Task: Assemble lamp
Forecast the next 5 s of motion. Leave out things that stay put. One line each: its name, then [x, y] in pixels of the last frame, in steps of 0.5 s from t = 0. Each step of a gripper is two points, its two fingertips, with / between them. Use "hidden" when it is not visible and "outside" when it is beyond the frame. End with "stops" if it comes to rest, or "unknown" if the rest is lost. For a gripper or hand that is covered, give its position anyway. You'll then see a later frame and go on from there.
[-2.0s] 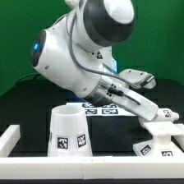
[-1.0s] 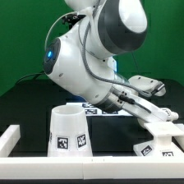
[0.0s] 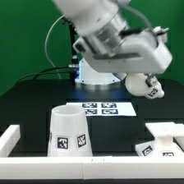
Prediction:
white lamp bulb: [143, 86] [148, 79] [165, 74] [170, 75] [175, 75] [176, 81] [174, 89] [172, 93] [172, 93] [171, 94] [173, 93]
gripper: [132, 86]/[151, 87] [136, 84]/[158, 83] [151, 70]/[180, 68] [153, 69]/outside [152, 61]/outside [160, 76]/outside [158, 83]/outside [157, 85]/outside [151, 85]/outside [148, 86]/[182, 83] [159, 84]/outside

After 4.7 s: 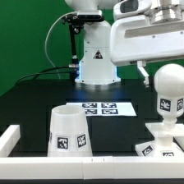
white lamp bulb: [170, 94] [175, 93] [170, 88] [172, 90] [172, 92] [170, 95] [169, 99] [171, 105] [170, 104] [168, 104] [168, 105]
white lamp base: [164, 146] [165, 146] [165, 146] [165, 146] [165, 146] [165, 146] [166, 145] [167, 145] stops
gripper: [154, 86]/outside [162, 84]/outside [154, 79]/outside [154, 81]/outside [157, 83]/outside [154, 85]/outside [155, 90]/outside [156, 95]/outside [153, 95]/outside [147, 95]/outside [148, 95]/outside

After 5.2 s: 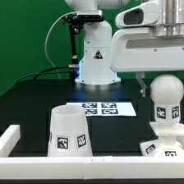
white lamp bulb: [167, 105] [168, 105] [169, 105] [171, 106] [172, 107] [172, 107] [170, 107] [170, 107] [171, 108] stops
gripper: [151, 96]/outside [152, 95]/outside [158, 93]/[180, 98] [165, 94]/[175, 99] [159, 92]/outside [154, 95]/outside [152, 101]/outside [154, 100]/outside [165, 97]/[181, 103] [162, 97]/[182, 104] [155, 97]/outside

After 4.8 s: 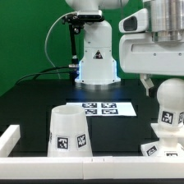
gripper: [156, 97]/outside [153, 99]/outside [159, 99]/outside [161, 97]/outside [167, 97]/outside [155, 96]/outside [151, 99]/outside [152, 103]/outside [152, 101]/outside [162, 101]/[180, 107] [159, 101]/[179, 108]

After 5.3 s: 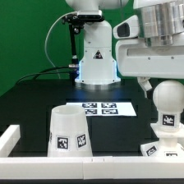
gripper: [155, 99]/outside [151, 101]/outside [155, 102]/outside [158, 100]/outside [163, 99]/[182, 104] [163, 99]/[182, 105] [157, 98]/outside [151, 102]/outside [152, 104]/outside [152, 102]/outside [161, 101]/[182, 107]

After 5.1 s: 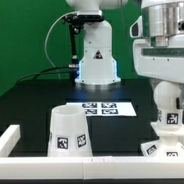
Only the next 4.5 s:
white lamp base: [168, 145] [166, 142] [165, 145] stops
gripper: [163, 101]/[182, 107] [171, 101]/[178, 108] [170, 100]/[179, 108] [158, 74]/[170, 76] [146, 76]/[163, 77] [117, 78]/[142, 78] [95, 89]/[123, 91] [77, 99]/[109, 101] [72, 107]/[107, 109] [81, 115]/[104, 117]

